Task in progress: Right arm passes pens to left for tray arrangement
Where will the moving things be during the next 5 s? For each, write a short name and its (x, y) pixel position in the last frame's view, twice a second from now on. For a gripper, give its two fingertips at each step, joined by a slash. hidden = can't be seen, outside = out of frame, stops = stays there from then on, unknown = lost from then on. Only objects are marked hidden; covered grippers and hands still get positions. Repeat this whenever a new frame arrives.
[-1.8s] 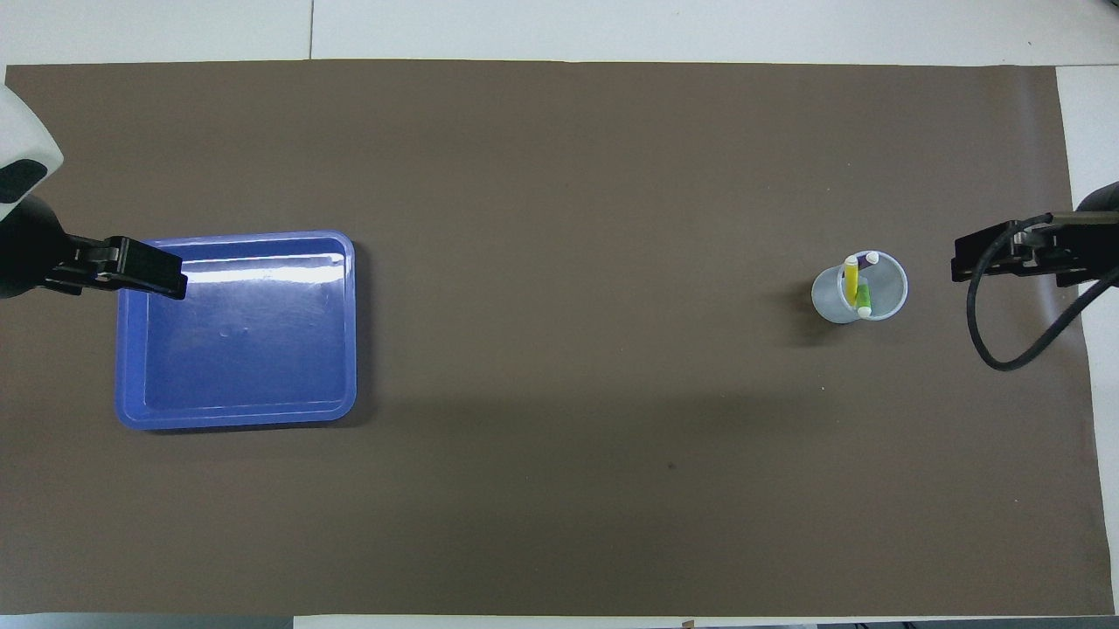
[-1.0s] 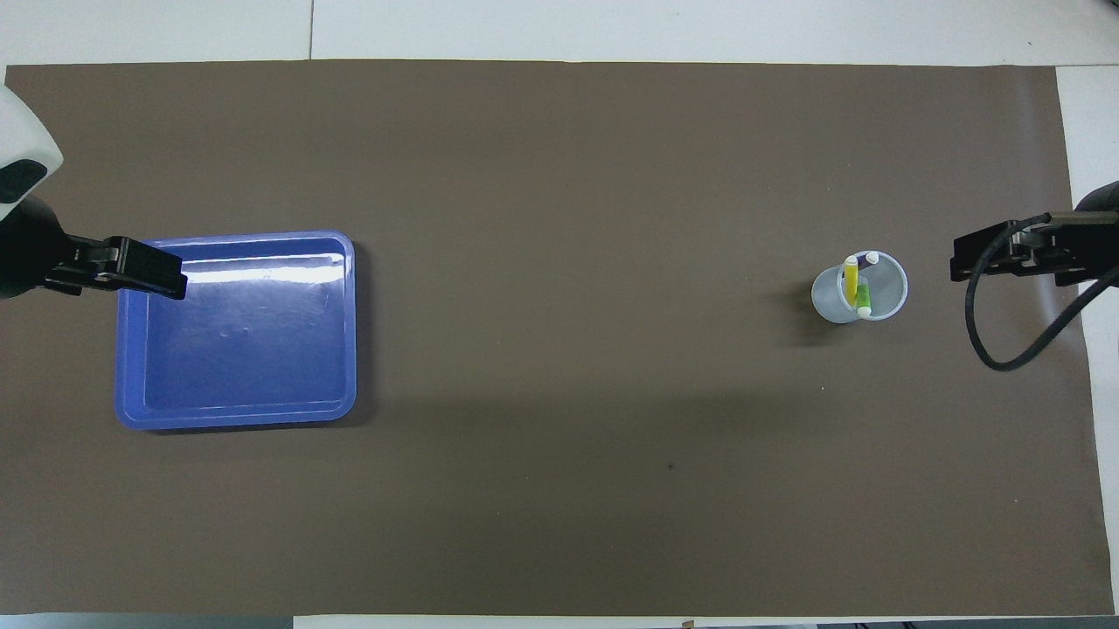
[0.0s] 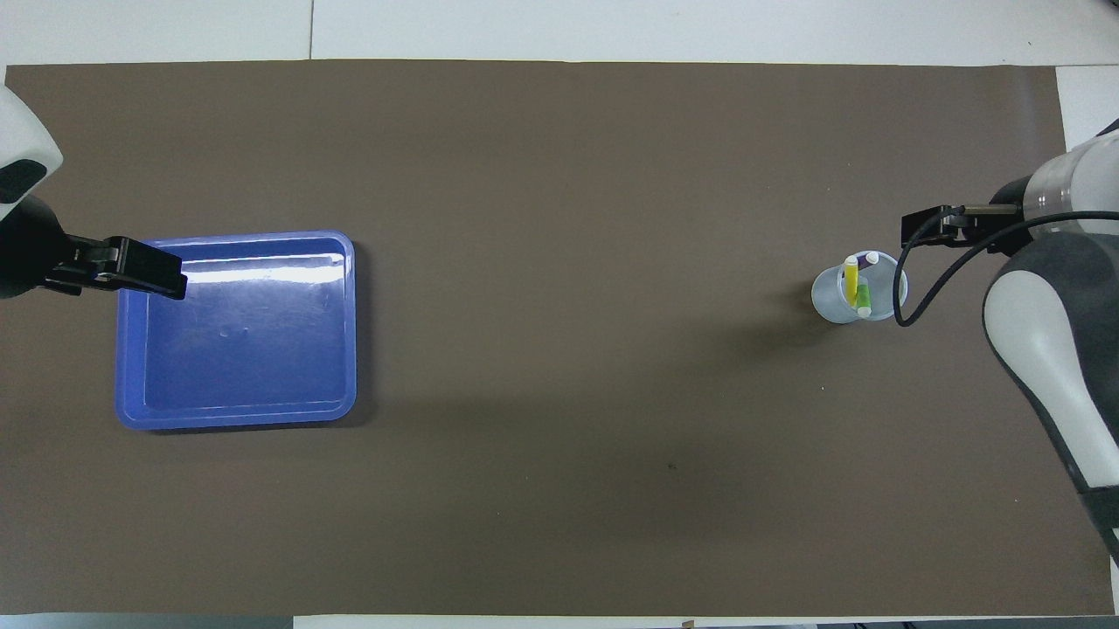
purple pen: (853, 274) (853, 274) (853, 274) (853, 274) (853, 274) (838, 267) (807, 252) (777, 237) (659, 238) (534, 258) (503, 265)
robot's left gripper: (172, 286)/(74, 283) (172, 286)/(74, 283) (172, 286)/(74, 283) (172, 286)/(74, 283) (173, 290)/(75, 287) (170, 294)/(72, 291) (157, 295)/(56, 293) (202, 288)/(112, 308) (311, 254)/(252, 335) (382, 208)/(369, 320) (428, 196)/(440, 303)
robot's right gripper: (981, 241)/(902, 237) (944, 237)/(871, 238) (914, 248)/(850, 251) (894, 255)/(861, 256) (883, 257)/(870, 257) (896, 244)/(883, 245) (928, 252)/(914, 252) (821, 229)/(811, 223) (673, 228)/(665, 216) (591, 261)/(583, 246) (554, 271)/(546, 255)

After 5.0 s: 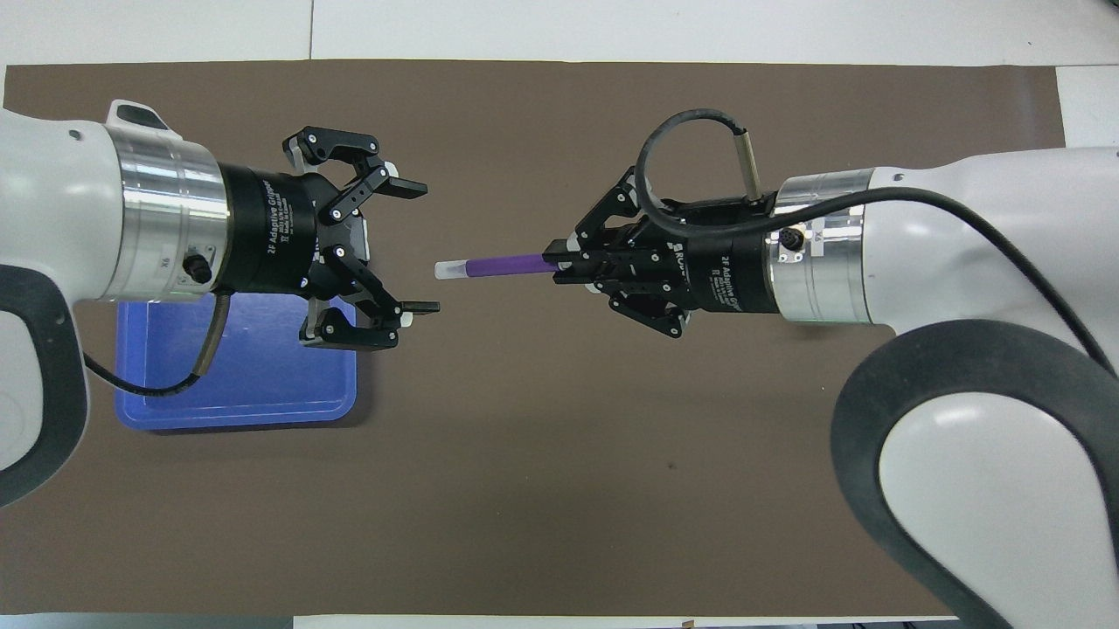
purple pen: (502, 266) (471, 270) (469, 271) (466, 275) (463, 280) (462, 281) (465, 281) (458, 278) (381, 257) (238, 302) (251, 304)
robot's left gripper: (432, 198)/(445, 304) (479, 221)/(489, 320) (484, 241)/(488, 332) (483, 248)/(485, 332) (483, 265)/(484, 303) (479, 269)/(480, 290) (480, 271)/(481, 291) (473, 267)/(473, 287) (369, 245)/(363, 262) (252, 286)/(240, 294) (255, 310)/(243, 313)
robot's right gripper: (551, 272)/(543, 256) (533, 275)/(525, 259) (532, 273)/(524, 258) (530, 268)/(522, 252) (525, 277)/(516, 261) (521, 281)/(512, 266) (526, 283)/(511, 256) (570, 304)/(521, 220) (712, 266)/(649, 210) (871, 269)/(791, 258) (899, 245)/(829, 254)

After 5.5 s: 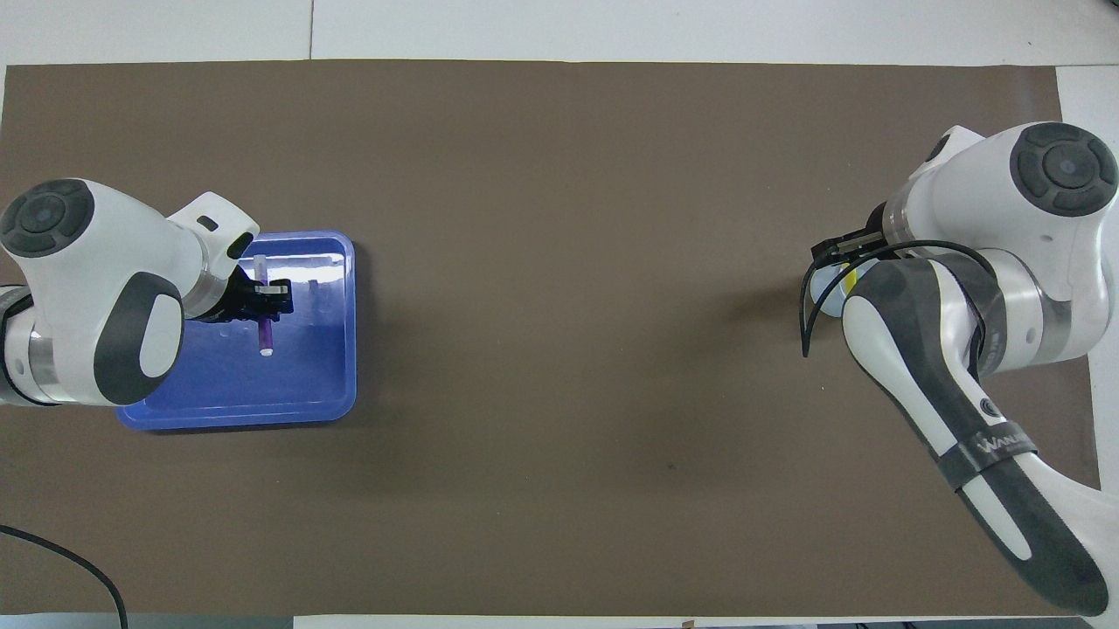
purple pen: (264, 306) (282, 311) (290, 315) (292, 316) (292, 316) (292, 316) (292, 316) (292, 316) hidden hidden hidden
yellow pen: (850, 278) (850, 278) (850, 274) (868, 259) (818, 251) (689, 248) (595, 262) (521, 255) (504, 253) stops
green pen: hidden hidden (858, 286) (851, 280) (837, 291) (834, 294) (834, 294) hidden hidden hidden hidden
robot's left gripper: (280, 308)/(268, 310) (292, 316)/(280, 317) (301, 316)/(265, 319) (308, 314)/(246, 320) (273, 295)/(206, 307) (267, 249)/(204, 297) (308, 217)/(273, 307) (412, 212)/(419, 315) (444, 228)/(471, 329) (471, 223)/(507, 314) (476, 224)/(510, 307)
robot's right gripper: (871, 249)/(825, 260) (860, 253)/(829, 261) (854, 253)/(841, 256) (875, 225)/(861, 228) (864, 207)/(848, 208) (740, 213)/(728, 202) (647, 242)/(638, 226) (578, 238)/(572, 221) (563, 241)/(557, 223) stops

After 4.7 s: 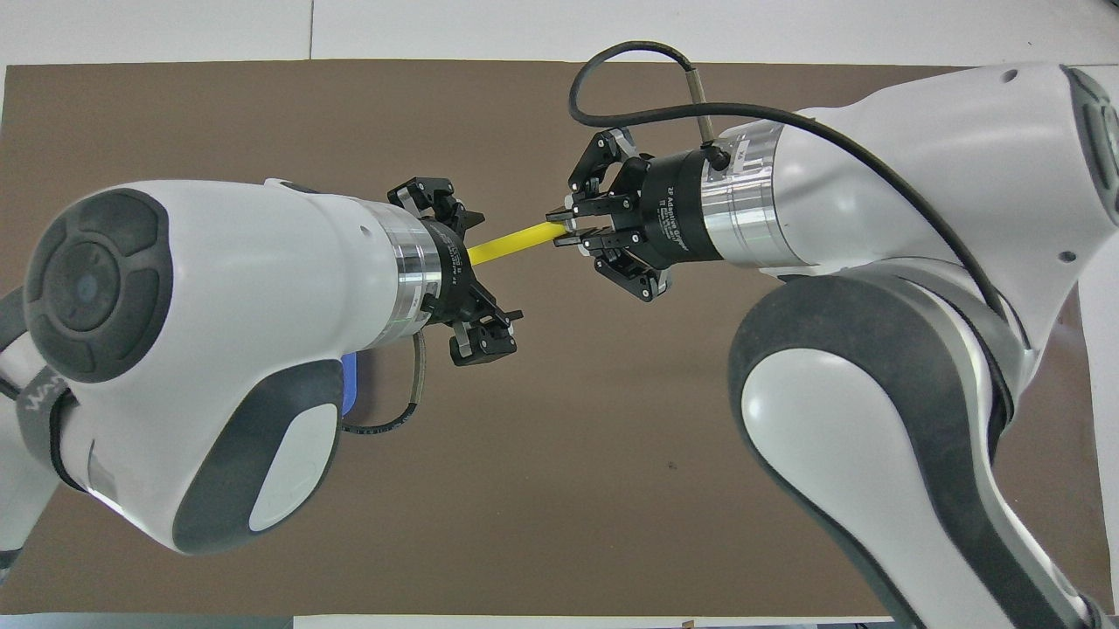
yellow pen: (502, 248) (500, 245) (500, 250) (500, 252) (499, 252) (412, 223) (252, 249) (237, 275) (223, 301) (220, 314) (226, 316)
robot's left gripper: (473, 222)/(509, 311) (479, 227)/(510, 303) (487, 241)/(501, 277) (488, 246)/(495, 263) (490, 245)/(497, 262) (407, 212)/(408, 230) (243, 229)/(236, 243) (186, 283)/(173, 289) (210, 300)/(197, 301) (231, 302)/(219, 303) (232, 303)/(220, 304)
robot's right gripper: (563, 234)/(557, 216) (563, 232)/(557, 214) (563, 235)/(557, 218) (563, 236)/(557, 219) (582, 258)/(559, 190) (698, 267)/(647, 201) (829, 258)/(756, 233) (862, 261)/(795, 258) (848, 269)/(793, 275) (850, 275)/(797, 283) (838, 273)/(824, 275)

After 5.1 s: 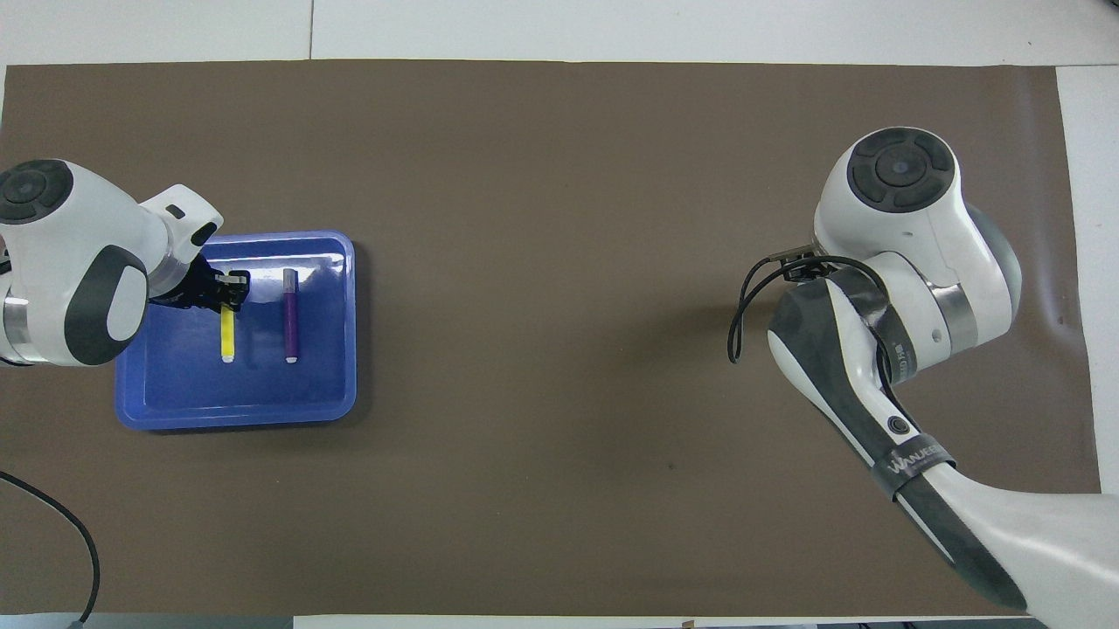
green pen: hidden (845, 274) (850, 263) (784, 257) (666, 260) (574, 248) (537, 240) (483, 243) (439, 243) stops
robot's left gripper: (232, 303)/(220, 304) (247, 299)/(195, 306) (248, 295)/(184, 304) (227, 258)/(161, 287) (261, 218)/(214, 289) (335, 216)/(321, 315) (397, 190)/(414, 292) (434, 202)/(460, 296) (445, 208)/(474, 299) (443, 220)/(465, 311) (449, 234)/(463, 290)
robot's right gripper: (837, 271)/(824, 273) (846, 250)/(832, 253) (873, 225)/(857, 227) (829, 222)/(813, 221) (705, 239)/(692, 230) (616, 228)/(606, 214) (586, 221)/(576, 206) (526, 221)/(518, 204) (487, 228)/(479, 211) stops

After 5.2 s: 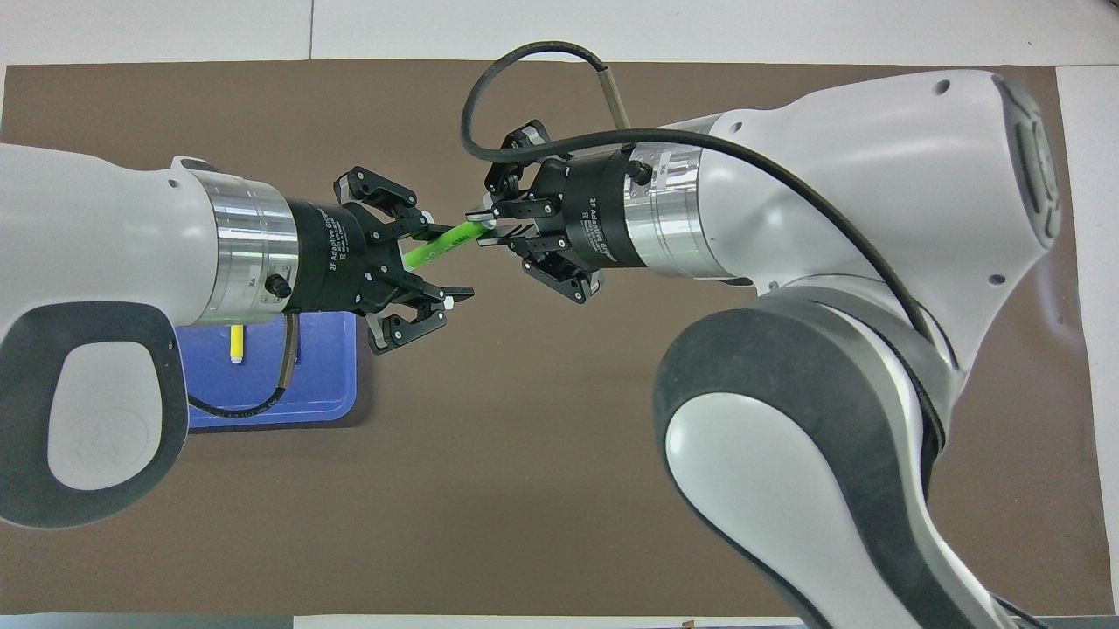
green pen: (437, 248) (438, 250) (438, 246) (422, 250) (357, 265) (219, 298) (153, 305) (176, 320) stops
robot's left gripper: (448, 234)/(462, 289) (442, 238)/(446, 257) (442, 236)/(446, 254) (442, 235)/(445, 254) (354, 256)/(351, 273) (217, 289)/(206, 299) (161, 306)/(147, 308) (186, 324)/(173, 326) (178, 326)/(153, 329) (195, 321)/(130, 333) (196, 320)/(131, 331)
robot's right gripper: (487, 231)/(479, 213) (486, 237)/(477, 220) (487, 235)/(478, 217) (580, 239)/(538, 160) (711, 235)/(648, 174) (816, 216)/(744, 174) (939, 199)/(852, 180) (1095, 230)/(995, 220) outside/(1025, 255) outside/(1015, 274) (1115, 282)/(1010, 275)

